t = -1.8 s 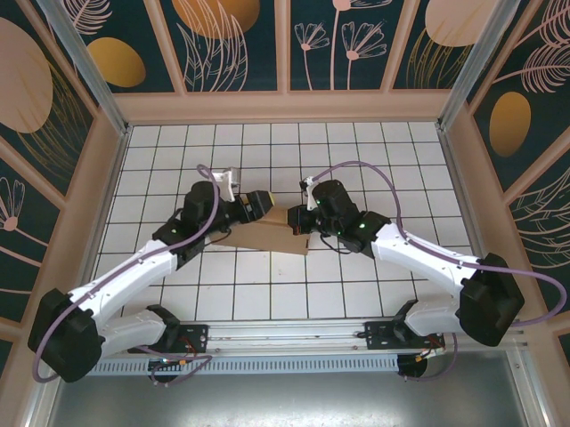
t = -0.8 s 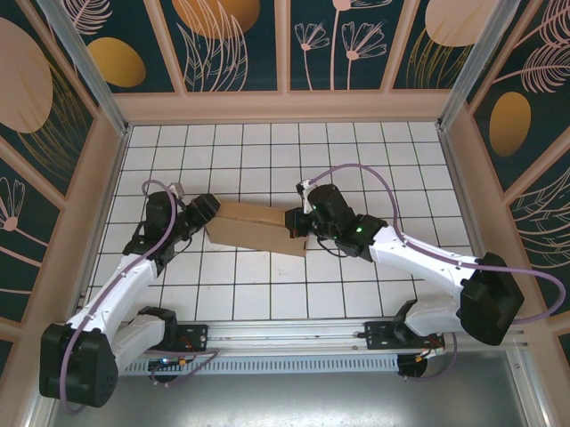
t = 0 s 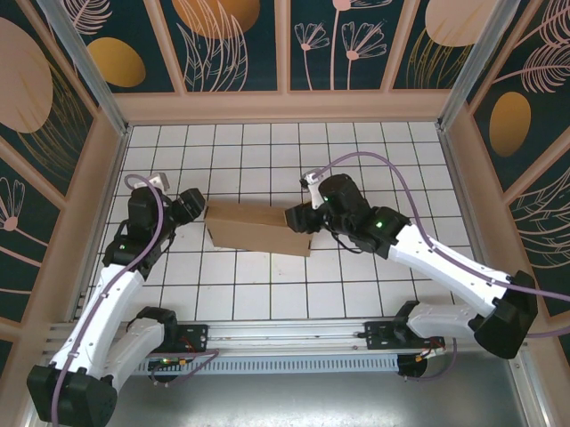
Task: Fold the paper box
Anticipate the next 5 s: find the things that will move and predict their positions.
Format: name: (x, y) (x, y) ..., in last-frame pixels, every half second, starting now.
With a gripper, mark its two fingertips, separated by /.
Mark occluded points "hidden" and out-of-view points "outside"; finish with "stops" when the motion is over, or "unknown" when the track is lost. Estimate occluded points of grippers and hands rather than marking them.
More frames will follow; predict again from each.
brown cardboard box: (259, 229) (260, 229) (261, 229) (263, 227) (265, 226) (269, 217) (273, 203) (275, 198) stops
robot's left gripper: (177, 203)/(197, 194) (174, 208)/(196, 198) (187, 218)/(205, 206) (202, 221)/(216, 210) (209, 221)/(219, 211) (214, 216)/(223, 207) (217, 203)/(226, 195) (226, 194)/(235, 186) (225, 193)/(236, 183) (216, 193)/(233, 181) (170, 162)/(203, 158)
robot's right gripper: (288, 212)/(304, 205) (309, 232)/(328, 220) (310, 225)/(332, 220) (307, 224)/(325, 226) (302, 223)/(316, 226) (307, 213)/(320, 215) (311, 197)/(323, 198) (318, 185)/(328, 186) (315, 185)/(328, 186) (318, 182)/(334, 182) (336, 169)/(355, 160)

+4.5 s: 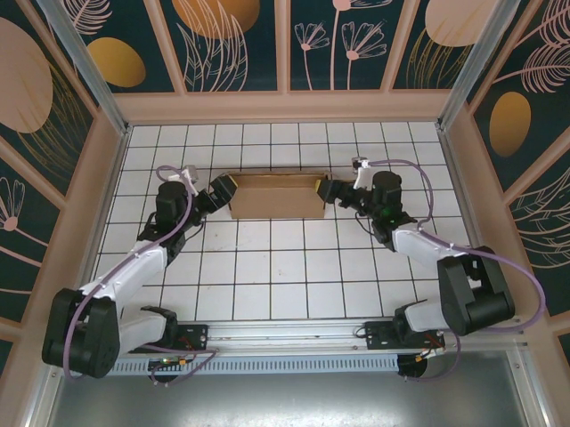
robot's left gripper: (215, 193)/(233, 181) (170, 161)/(203, 158) (192, 160)/(220, 177) (203, 170)/(218, 185) (214, 167)/(220, 174) (219, 172)/(219, 172) (219, 172)/(219, 173) (219, 172)/(219, 172) (219, 173)/(220, 173) (222, 162)/(222, 162) (219, 165)/(219, 165)
robot's right gripper: (318, 182)/(334, 182) (336, 169)/(356, 160) (322, 170)/(341, 153) (327, 187)/(346, 170) (324, 183)/(342, 168) (338, 163)/(351, 154) (335, 175)/(344, 161) (329, 173)/(333, 166) (329, 170)/(329, 170) (326, 167)/(326, 167) (325, 157)/(325, 157)

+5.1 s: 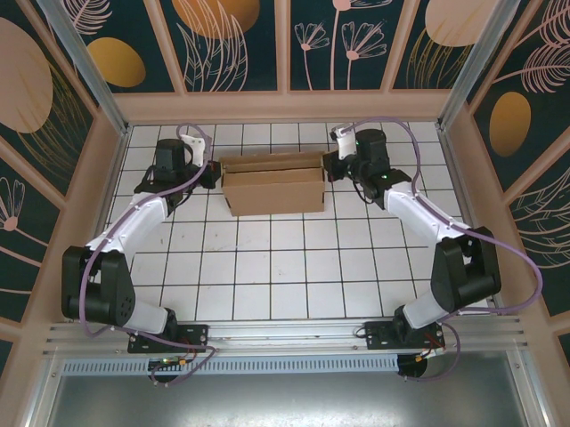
brown cardboard box: (273, 185) (276, 189) (280, 192) (280, 195) (280, 197) (281, 196) (284, 194) (288, 195) (291, 196) stops
robot's left gripper: (219, 166)/(219, 166) (221, 169)/(221, 168) (223, 170)/(223, 170) (224, 174)/(224, 174) (224, 174)/(225, 174) (226, 174)/(226, 174) (228, 173)/(228, 173) (235, 184)/(236, 184) (238, 189)/(238, 189) (241, 193)/(241, 193) (241, 195)/(241, 194)
robot's right gripper: (325, 157)/(325, 157) (327, 159)/(327, 159) (328, 158)/(329, 158) (330, 158)/(346, 158) (290, 186)/(290, 186) (282, 196)/(282, 196) (285, 185)/(285, 185) (289, 179)/(289, 179) (292, 178)/(293, 178) stops

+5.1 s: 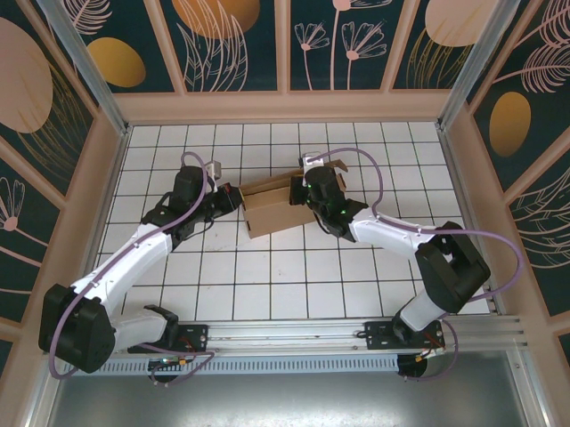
brown cardboard box: (291, 199) (291, 199) (291, 198) (292, 200) (293, 202) (290, 200) (289, 204) (287, 209) (286, 213) (283, 217) (281, 221)
robot's left gripper: (241, 195)/(241, 195) (239, 194)/(239, 194) (237, 189)/(237, 189) (237, 189)/(237, 189) (239, 190)/(239, 190) (235, 190)/(236, 190) (236, 191)/(236, 191) (233, 190)/(234, 190) (231, 192)/(232, 192) (231, 194)/(231, 194) (228, 197)/(228, 197)
robot's right gripper: (296, 178)/(296, 178) (319, 161)/(326, 158) (350, 172)/(357, 165) (343, 173)/(348, 165) (342, 173)/(344, 171) (337, 170)/(337, 170) (337, 174)/(337, 174) (337, 176)/(337, 176) (337, 188)/(337, 188) (338, 196)/(339, 196) (335, 200)/(335, 200)

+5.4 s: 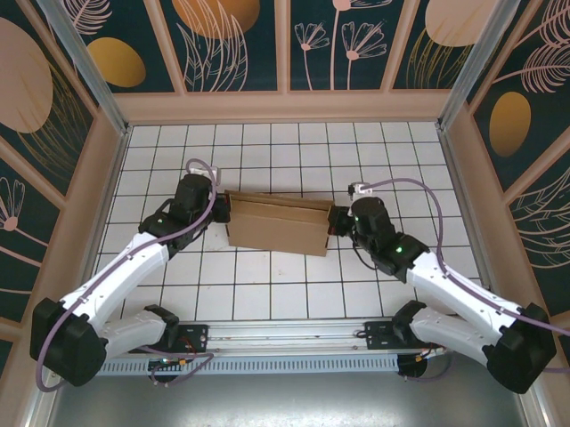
robot's right gripper: (332, 209)/(332, 209) (332, 215)/(332, 215) (322, 218)/(333, 218) (331, 206)/(341, 203) (338, 212)/(338, 212) (330, 220)/(330, 220) (331, 220)/(337, 219) (330, 195)/(340, 206) (334, 192)/(343, 215) (326, 205)/(332, 217) (326, 205)/(331, 214)

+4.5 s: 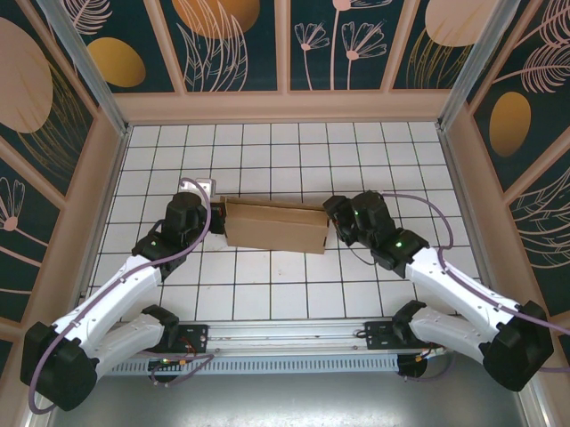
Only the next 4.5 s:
robot's left gripper: (222, 204)/(222, 204) (222, 203)/(222, 203) (222, 203)/(222, 203) (222, 204)/(223, 204) (218, 206)/(225, 206) (219, 192)/(229, 191) (226, 201)/(230, 200) (226, 205)/(230, 204) (226, 205)/(231, 203) (227, 201)/(233, 200)
robot's right gripper: (326, 205)/(332, 217) (326, 205)/(331, 214) (324, 203)/(333, 213) (323, 208)/(329, 214) (327, 208)/(334, 213) (327, 207)/(335, 212) (328, 210)/(334, 214) (328, 206)/(340, 211) (336, 202)/(343, 205) (331, 220)/(334, 221)

